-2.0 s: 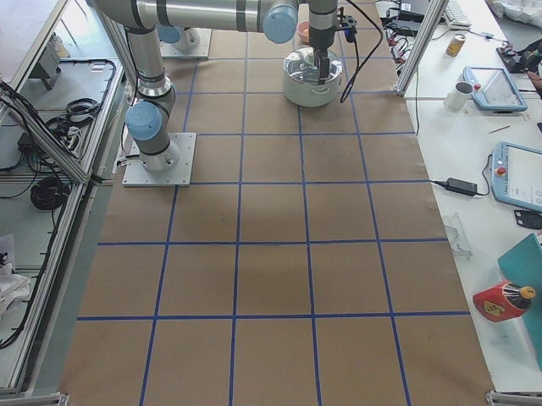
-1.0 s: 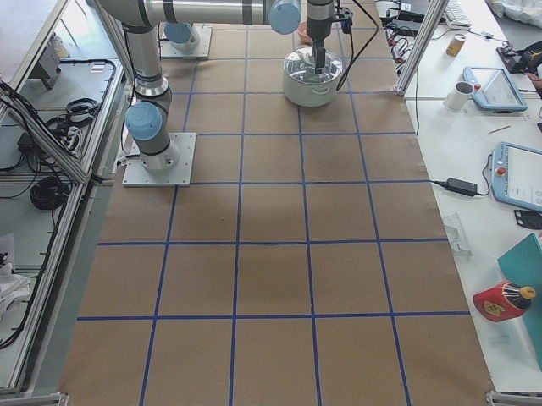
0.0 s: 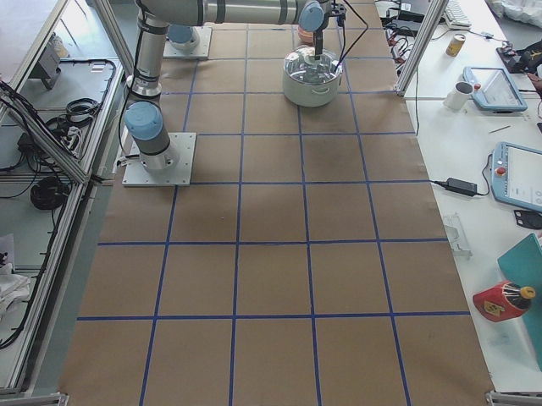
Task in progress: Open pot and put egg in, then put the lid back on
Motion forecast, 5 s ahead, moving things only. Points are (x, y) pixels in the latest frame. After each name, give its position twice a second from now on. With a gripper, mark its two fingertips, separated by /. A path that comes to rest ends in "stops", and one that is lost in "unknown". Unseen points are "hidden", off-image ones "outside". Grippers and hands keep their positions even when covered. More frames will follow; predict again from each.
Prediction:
glass pot lid: (313, 65) (314, 64) (314, 63) (315, 63) (320, 64) (325, 86) (324, 91) (323, 96) stops
robot's left gripper: (318, 7)/(324, 17) (320, 15)/(326, 25) (319, 18)/(324, 28) (315, 25)/(320, 35) (313, 28)/(318, 38) (312, 30)/(316, 40) (309, 34)/(313, 43) (308, 36)/(311, 45) (309, 39)/(311, 44) (310, 33)/(312, 38) (317, 15)/(318, 20)
robot's right gripper: (317, 46)/(318, 61) (311, 49)/(313, 63) (311, 56)/(312, 63) (313, 47)/(315, 55) (319, 51)/(322, 59) (324, 76)/(325, 85) (322, 85)/(324, 95) stops

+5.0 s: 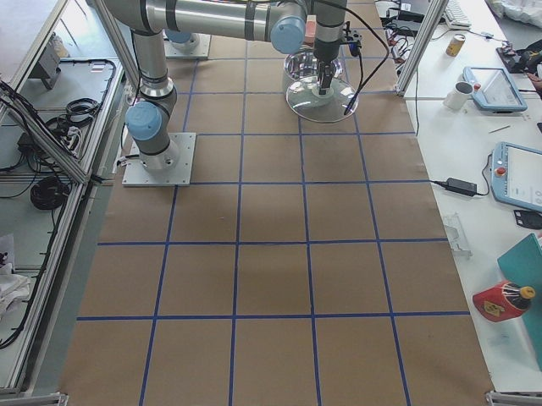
robot's left gripper: (316, 16)/(318, 21) (320, 19)/(320, 25) (311, 42)/(309, 48) (311, 59)/(312, 65) (317, 65)/(318, 71) (314, 72)/(316, 78) (312, 76)/(314, 82) (312, 78)/(313, 84) (312, 78)/(314, 84) (312, 77)/(314, 84) (313, 70)/(316, 81)

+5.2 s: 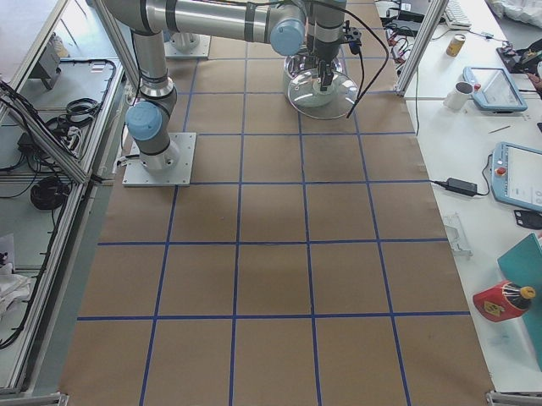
glass pot lid: (324, 94) (321, 83) (318, 73) (315, 63) stops
robot's left gripper: (316, 61)/(319, 72) (317, 27)/(322, 37) outside outside outside outside outside outside stops
robot's right gripper: (321, 81)/(324, 90) (320, 75)/(322, 85) (312, 61)/(316, 70) (312, 52)/(317, 60) (312, 52)/(318, 59) (309, 52)/(314, 60) (310, 54)/(315, 61) stops

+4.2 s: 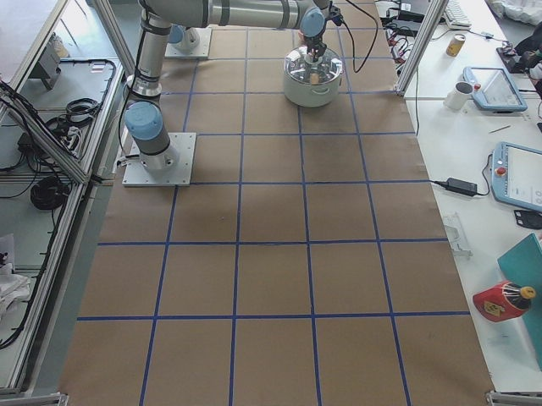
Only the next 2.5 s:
robot's right gripper: (310, 56)/(315, 63) (310, 57)/(315, 64) (309, 57)/(315, 64) (306, 49)/(316, 62) (306, 43)/(313, 57) (312, 54)/(313, 70)

